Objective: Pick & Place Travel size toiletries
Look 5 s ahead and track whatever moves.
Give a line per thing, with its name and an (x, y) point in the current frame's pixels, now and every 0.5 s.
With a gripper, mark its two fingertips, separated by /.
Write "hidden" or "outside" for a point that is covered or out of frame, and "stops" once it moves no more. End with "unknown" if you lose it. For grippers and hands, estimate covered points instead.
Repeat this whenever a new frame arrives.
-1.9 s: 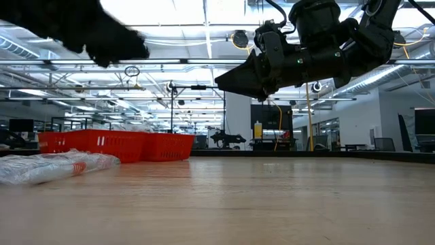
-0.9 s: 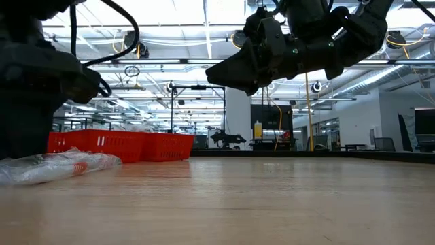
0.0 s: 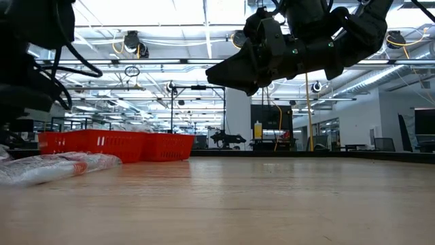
plastic-wrapped teal toothbrush: (0, 157) (0, 157) (5, 159) (23, 132) (62, 91) (101, 100) (108, 118) (99, 122) (97, 128) stops
robot's left gripper: outside outside outside outside (88, 72)/(89, 72) (114, 93)/(114, 93) (110, 111)/(117, 108) (104, 112)/(124, 104) (106, 130)/(127, 126) (120, 131)/(140, 125) (121, 145)/(141, 134)
robot's right gripper: (207, 75)/(208, 80) (208, 76)/(208, 81) (208, 78)/(208, 82) (208, 78)/(209, 83) (209, 80)/(209, 85) (209, 84)/(210, 88) stops

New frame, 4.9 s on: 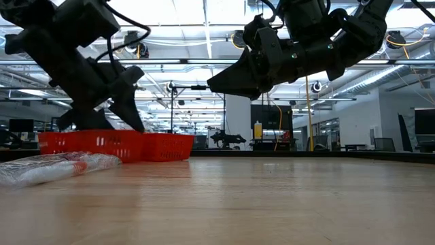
plastic-wrapped red toothbrush: (61, 169) (61, 169) (61, 169) (61, 169) (58, 169) (58, 168) (62, 167) (68, 166) (98, 140) (131, 77) (120, 77)
red plastic basket: (104, 146) (109, 146) (113, 146) stops
robot's left gripper: (124, 140)/(143, 130) (131, 134)/(149, 121) (136, 105)/(148, 85) (72, 128)/(88, 119) (63, 169)/(84, 172) (78, 149)/(103, 145) (79, 170)/(104, 168) (79, 170)/(98, 170) (100, 167)/(102, 167) (160, 56)/(160, 55) (117, 85)/(119, 84)

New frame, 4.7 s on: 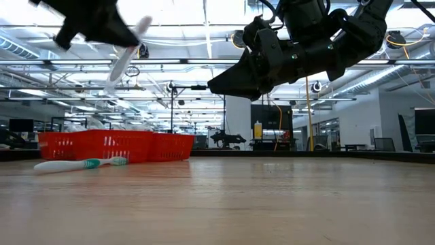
plastic-wrapped red toothbrush: (126, 56) (117, 87) (115, 108) (116, 128) stops
white and green toothbrush: (81, 164) (81, 164) (81, 164) (81, 164) (81, 164) (79, 164) (77, 164) (80, 155) (94, 130) (108, 105) (112, 104)
robot's left gripper: (141, 45)/(142, 44) (115, 93)/(116, 92) (113, 101)/(120, 96) (110, 99)/(127, 87) (144, 56)/(146, 34) (89, 145)/(102, 136) (70, 174)/(88, 170) (67, 175)/(68, 175) (141, 105)/(141, 105) (137, 60)/(137, 60) (114, 102)/(117, 99)

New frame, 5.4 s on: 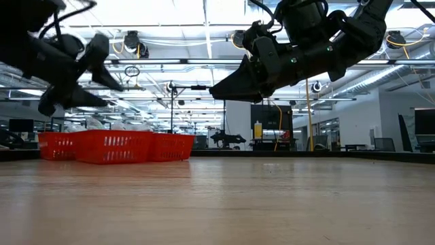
robot's left gripper: (110, 104)/(124, 91) (129, 27)/(117, 7) (116, 35)/(105, 22) (106, 51)/(94, 36) (111, 65)/(101, 51) stops
robot's right gripper: (212, 93)/(213, 96) (223, 76)/(224, 80) (275, 24)/(273, 31) (305, 1)/(299, 9) (321, 17)/(315, 24) (351, 6)/(342, 14) (357, 24)/(348, 32) (357, 51)/(347, 56) (357, 54)/(348, 60) stops

